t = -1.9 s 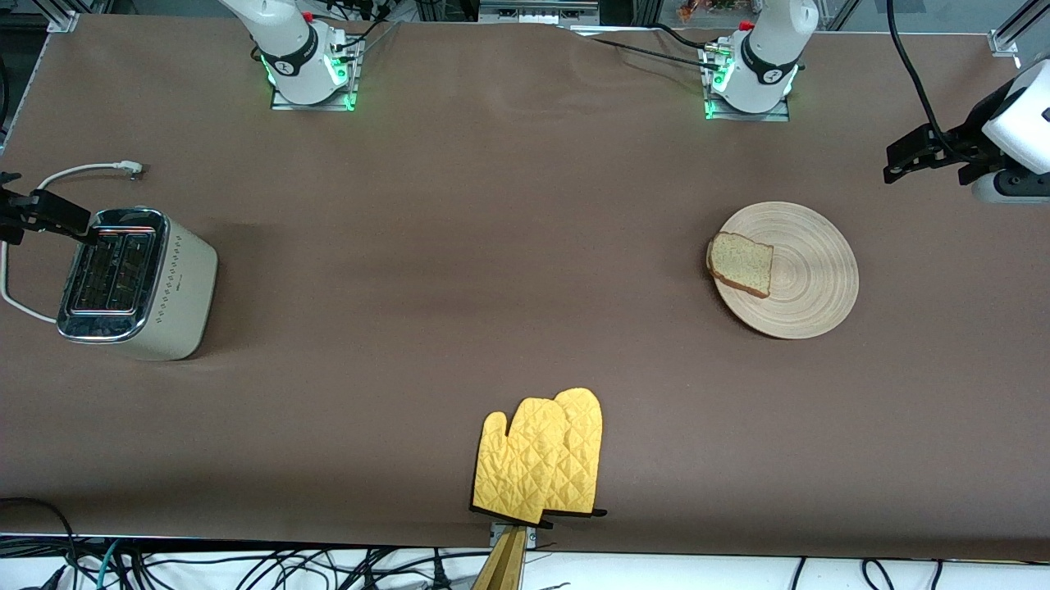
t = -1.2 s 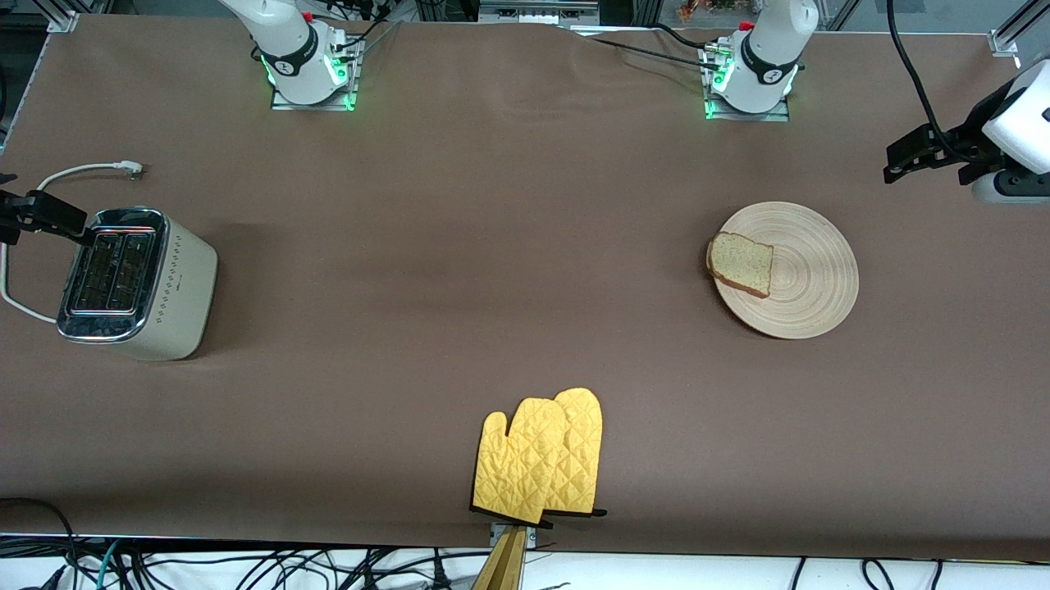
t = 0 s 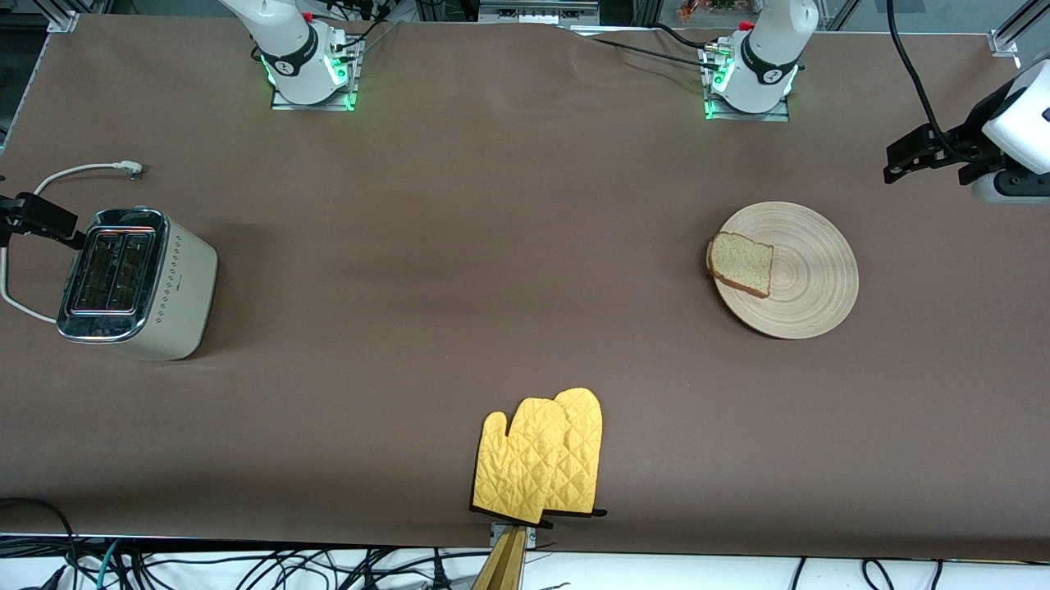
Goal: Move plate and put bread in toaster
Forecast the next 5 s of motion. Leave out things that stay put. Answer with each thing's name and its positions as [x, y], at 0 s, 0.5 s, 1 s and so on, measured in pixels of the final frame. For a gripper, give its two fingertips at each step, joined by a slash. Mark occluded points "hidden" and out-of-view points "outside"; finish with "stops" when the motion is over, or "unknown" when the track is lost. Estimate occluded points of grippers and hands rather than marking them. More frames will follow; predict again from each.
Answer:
robot's left gripper: [888, 176]/[957, 177] [888, 176]/[957, 177] [888, 176]/[957, 177] [888, 176]/[957, 177] [889, 176]/[958, 177] [889, 176]/[958, 177] [889, 176]/[957, 177] [919, 161]/[988, 161] [959, 161]/[1027, 154] [949, 180]/[1015, 175] [965, 179]/[1030, 171]

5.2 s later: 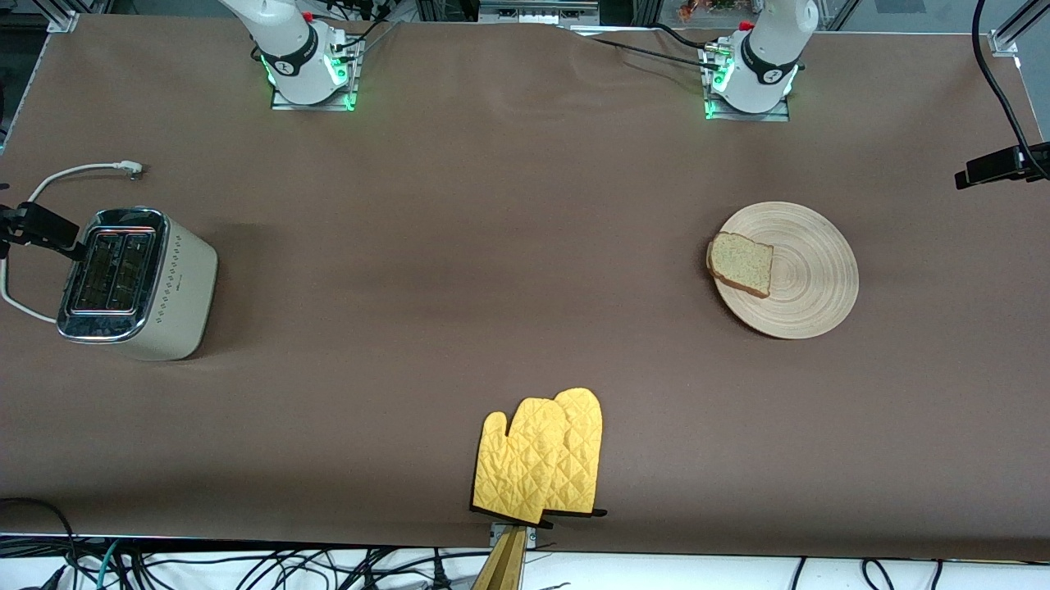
round wooden plate: [786, 270] [786, 270] [786, 270] [786, 270] [786, 270] [788, 270] [791, 270] [791, 270] [789, 270] [776, 273] [757, 277]
slice of bread: [740, 262] [740, 262] [740, 262] [740, 262] [740, 262] [742, 262] [745, 262] [745, 262] [743, 262] [730, 265] [711, 271]
robot's left gripper: [959, 181]/[1024, 173] [949, 211]/[1007, 202] [931, 241]/[976, 237] [912, 251]/[937, 256] [866, 260]/[879, 269] [833, 266]/[847, 276] [850, 266]/[867, 277] [854, 262]/[871, 273] [831, 259]/[847, 268] [817, 257]/[821, 259] [817, 256]/[820, 258]

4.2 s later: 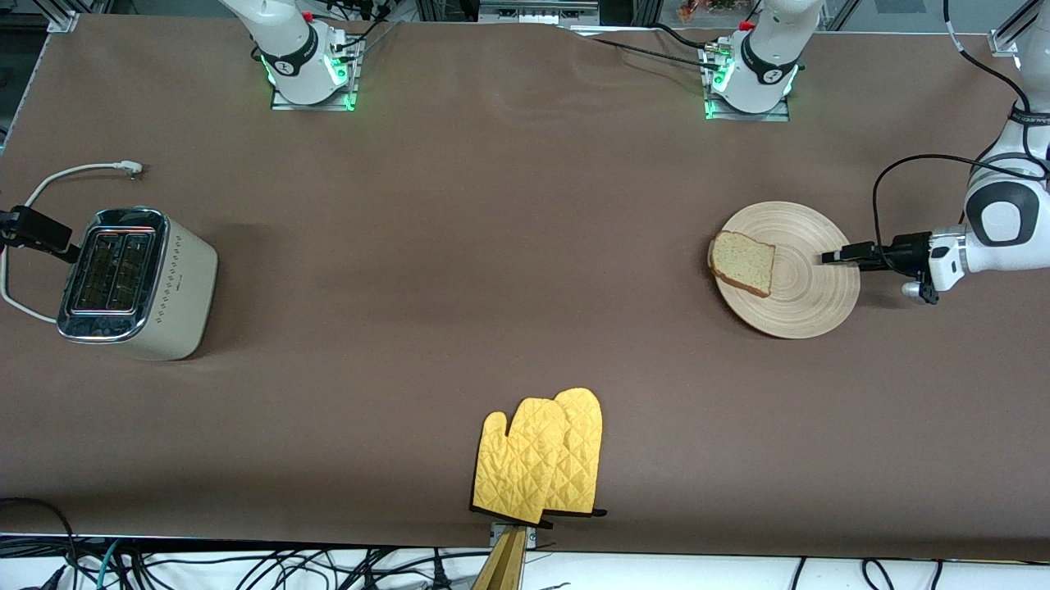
round wooden plate: [787, 270] [768, 275] [749, 279] [730, 284] [645, 274] [561, 268] [493, 275] [473, 292] [476, 301] stops
slice of bread: [742, 262] [722, 268] [703, 273] [684, 279] [602, 267] [520, 259] [454, 273] [434, 294] [439, 303] stops
robot's left gripper: [824, 258]/[834, 264] [817, 256]/[820, 258] [814, 258]/[816, 260] [777, 271]/[778, 272] [720, 272]/[720, 273] [609, 261]/[610, 262] [538, 258]/[541, 259] [520, 274]/[522, 274] [525, 285]/[533, 288] [594, 299]/[609, 305] [688, 283]/[718, 294]
robot's right gripper: [9, 250]/[79, 254] [9, 250]/[78, 254] [8, 250]/[78, 254] [9, 250]/[78, 254] [9, 250]/[78, 254] [9, 249]/[78, 254] [20, 254]/[86, 259] [55, 259]/[116, 263] [160, 283]/[209, 286] [282, 301]/[323, 309] [370, 302]/[410, 312]

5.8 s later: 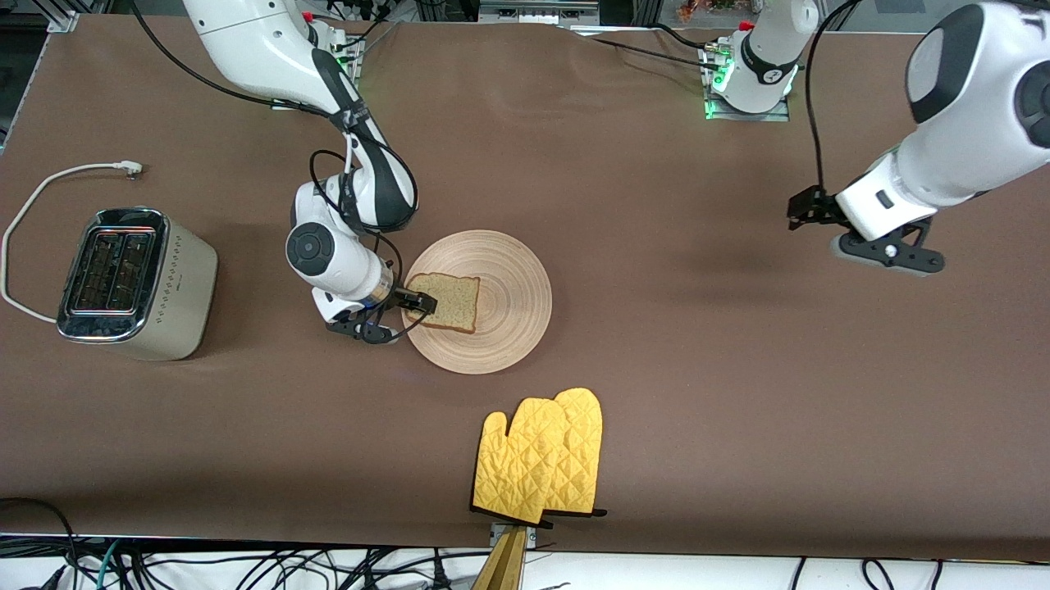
slice of bread: [443, 302] [443, 302] [443, 302] [443, 302] [442, 302] [439, 302] [376, 297] [254, 280] [157, 271] [82, 265] [91, 271]
robot's left gripper: [795, 224]/[852, 237] [871, 195]/[936, 199] [877, 192]/[944, 189] [865, 195]/[930, 193] [860, 195]/[923, 193] [872, 209]/[935, 206] [866, 221]/[928, 218] [862, 232]/[923, 228] [861, 240]/[921, 234] [859, 242]/[918, 235] [875, 240]/[933, 236]
robot's right gripper: [389, 301]/[429, 309] [385, 297]/[425, 305] [387, 294]/[430, 299] [391, 295]/[428, 298] [402, 295]/[421, 296] [414, 294]/[415, 294] [355, 283]/[357, 284] [226, 267]/[227, 267] [78, 246]/[80, 246] [32, 250]/[34, 250] [45, 259]/[47, 259]

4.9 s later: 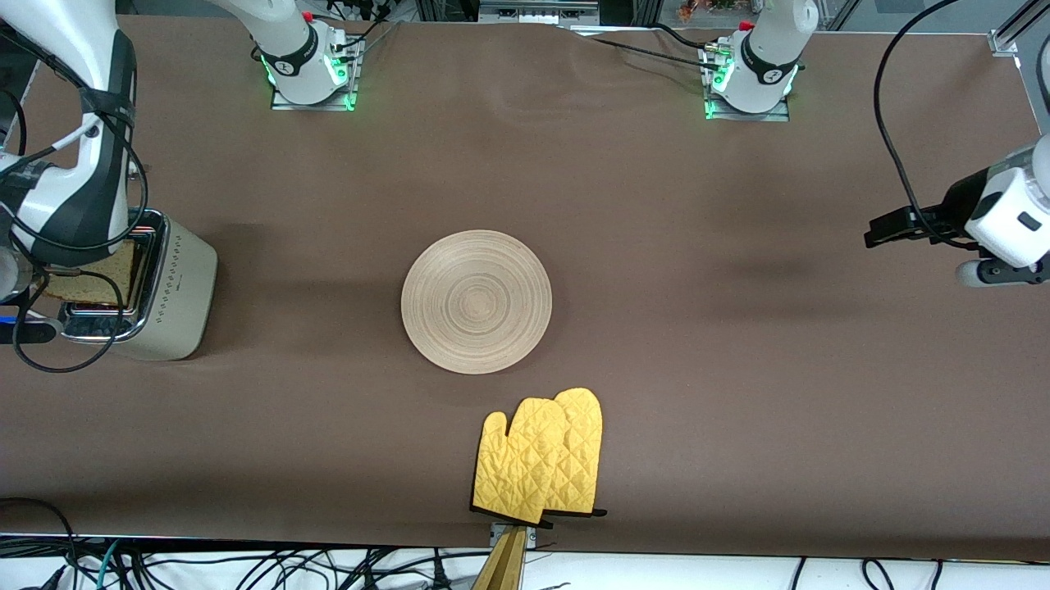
slice of bread: [90, 270] [98, 274] [105, 277] [110, 278] stops
robot's left gripper: [870, 240]/[929, 236] [896, 236]/[955, 235] [893, 230]/[951, 230] [896, 227]/[953, 226] stops
robot's right gripper: [43, 259]/[46, 259] [53, 263]/[55, 263] [73, 274]/[75, 274] [102, 282]/[104, 282] [86, 290]/[131, 294] [13, 263]/[87, 267] [58, 258]/[125, 256] [94, 248]/[158, 243] [67, 243]/[135, 231] [33, 205]/[106, 198] [33, 195]/[101, 197]

